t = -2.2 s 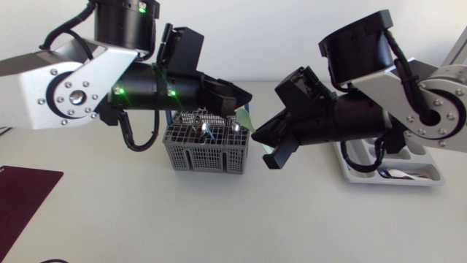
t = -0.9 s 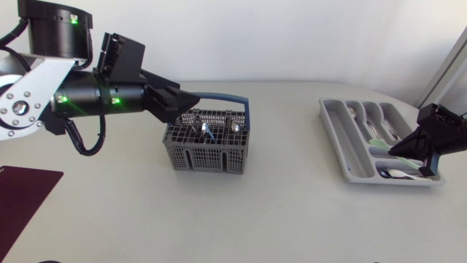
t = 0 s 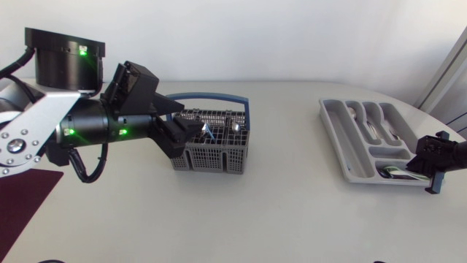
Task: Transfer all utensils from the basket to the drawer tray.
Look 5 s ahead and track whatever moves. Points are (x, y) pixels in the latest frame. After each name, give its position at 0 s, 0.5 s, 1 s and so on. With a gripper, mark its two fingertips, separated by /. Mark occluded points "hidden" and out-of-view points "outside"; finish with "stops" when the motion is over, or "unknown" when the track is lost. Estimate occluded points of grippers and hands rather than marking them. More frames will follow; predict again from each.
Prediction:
metal spoon: (202, 134) (202, 134) (202, 134) (202, 134) (202, 134) (203, 133) (204, 133) (204, 129) (202, 113) (228, 104) (241, 115)
robot's left gripper: (185, 105)/(206, 125) (182, 118)/(202, 140) (178, 125)/(196, 149) (191, 134)/(203, 150) (199, 132)/(207, 143) (204, 136)/(206, 138) (205, 129)/(205, 130) (202, 112)/(202, 113) (195, 91)/(195, 91) (218, 79)/(218, 79) (237, 95)/(237, 95)
robot's right gripper: (405, 171)/(406, 168) (404, 169)/(409, 156) (357, 161)/(365, 145) (305, 159)/(315, 143) (278, 158)/(287, 144) (273, 160)/(282, 145) (270, 161)/(280, 146) (268, 162)/(278, 147) (268, 157)/(279, 142) (260, 138)/(274, 123) (246, 127)/(260, 113)

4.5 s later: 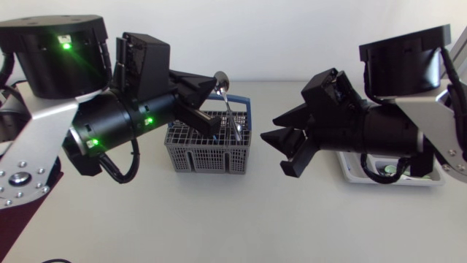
metal spoon: (228, 104) (241, 115) (251, 124) (256, 127) (288, 136) (360, 146) (395, 155) (410, 163) (405, 172) stops
robot's left gripper: (218, 79)/(218, 79) (237, 95)/(237, 95) (242, 96)/(243, 97) (239, 96)/(246, 100) (203, 57)/(231, 67) (184, 59)/(213, 74) (189, 89)/(214, 107) (193, 101)/(218, 121) (198, 114)/(220, 134) (194, 114)/(218, 131) (199, 117)/(217, 127)
robot's right gripper: (260, 138)/(274, 123) (246, 127)/(260, 113) (239, 126)/(246, 119) (242, 126)/(242, 126) (272, 137)/(272, 137) (353, 148)/(353, 148) (393, 155)/(393, 155) (401, 163)/(401, 163) (402, 176)/(408, 163) (391, 161)/(406, 140) (344, 162)/(359, 140)

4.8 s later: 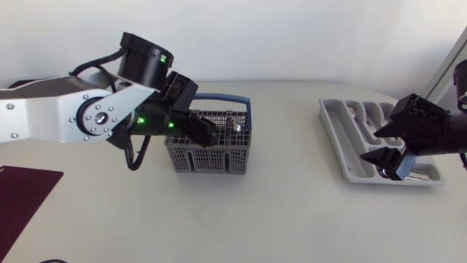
thin blue stick: hidden hidden hidden hidden hidden hidden (220, 112) (250, 148) (256, 158) (256, 158) (287, 152)
robot's left gripper: (197, 117)/(218, 129) (201, 113)/(219, 122) (207, 123)/(218, 129) (212, 126)/(216, 128) (214, 123)/(215, 124) (207, 106)/(207, 107) (204, 74)/(205, 74) (243, 123)/(244, 123) (247, 127)/(247, 127) (246, 126)/(246, 126) (235, 100)/(251, 104)
robot's right gripper: (359, 160)/(374, 137) (337, 163)/(353, 140) (333, 163)/(348, 141) (321, 165)/(336, 142) (317, 174)/(332, 150) (318, 173)/(333, 148) (312, 164)/(328, 138) (274, 167)/(288, 139) (250, 174)/(259, 155) (253, 166)/(254, 163) (253, 173)/(254, 172)

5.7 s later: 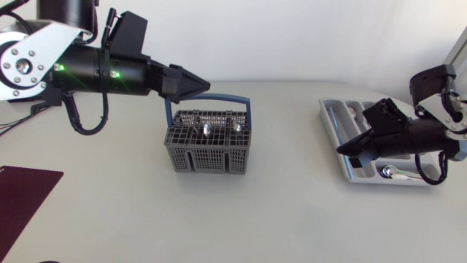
thin blue stick: (341, 143) (346, 144) (351, 145) stops
metal spoon: (201, 136) (201, 136) (201, 136) (201, 136) (201, 136) (201, 136) (201, 136) (204, 135) (205, 133) (201, 115) (201, 104)
robot's left gripper: (192, 78)/(212, 85) (182, 99)/(200, 114) (176, 112)/(190, 135) (178, 110)/(187, 140) (187, 108)/(187, 140) (198, 118)/(193, 139) (201, 115)/(195, 135) (202, 115)/(196, 134) (201, 112)/(195, 131) (194, 92)/(189, 115) (182, 67)/(180, 98)
robot's right gripper: (336, 152)/(337, 152) (357, 141)/(358, 141) (346, 150)/(352, 149) (340, 144)/(357, 141) (320, 142)/(338, 135) (312, 145)/(329, 136) (312, 146)/(329, 137) (315, 150)/(331, 141) (315, 154)/(332, 145) (315, 154)/(332, 144) (315, 150)/(332, 139)

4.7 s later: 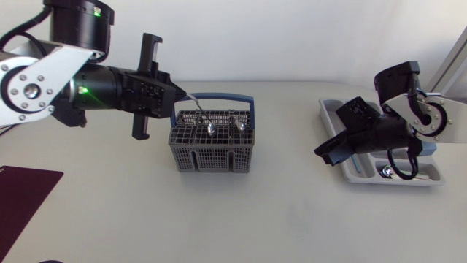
metal spoon: (198, 107) (216, 118) (254, 152) (268, 156) (270, 159) (270, 162) (307, 164) (354, 167) (392, 168) (402, 169) (404, 171)
robot's left gripper: (188, 78)/(183, 103) (186, 76)/(186, 108) (230, 132)/(230, 132) (246, 140)/(246, 140) (249, 145)/(249, 145) (248, 146)/(248, 146) (241, 89)/(241, 89) (208, 95)/(230, 115) (203, 103)/(225, 123) (199, 111)/(220, 130) (197, 113)/(218, 132)
robot's right gripper: (314, 154)/(331, 144) (314, 151)/(332, 139) (287, 162)/(303, 141) (265, 171)/(277, 152) (266, 165)/(270, 157) (267, 164)/(268, 163) (289, 175)/(289, 175) (347, 172)/(347, 172) (386, 172)/(386, 172) (398, 172)/(399, 170) (407, 168)/(412, 159)

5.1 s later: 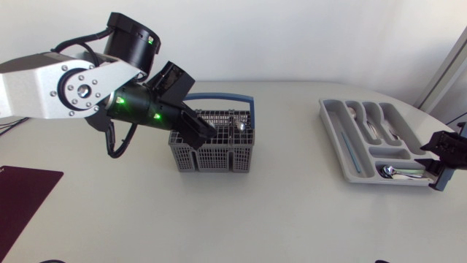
metal spoon: hidden hidden hidden hidden hidden (215, 126) (209, 103) (231, 119) (258, 147) (264, 158) (264, 164)
robot's left gripper: (197, 115)/(218, 134) (196, 119)/(218, 134) (199, 127)/(221, 138) (207, 125)/(228, 133) (207, 126)/(228, 133) (205, 112)/(227, 116) (193, 83)/(214, 83) (216, 104)/(236, 112) (252, 134)/(271, 152) (263, 149)/(263, 149) (261, 147)/(267, 153)
robot's right gripper: (413, 163)/(419, 151) (386, 161)/(400, 145) (336, 167)/(349, 149) (309, 172)/(322, 153) (306, 176)/(319, 157) (305, 179)/(317, 159) (302, 175)/(315, 155) (289, 164)/(303, 141) (266, 174)/(274, 152) (259, 171)/(261, 167) (258, 171)/(259, 171)

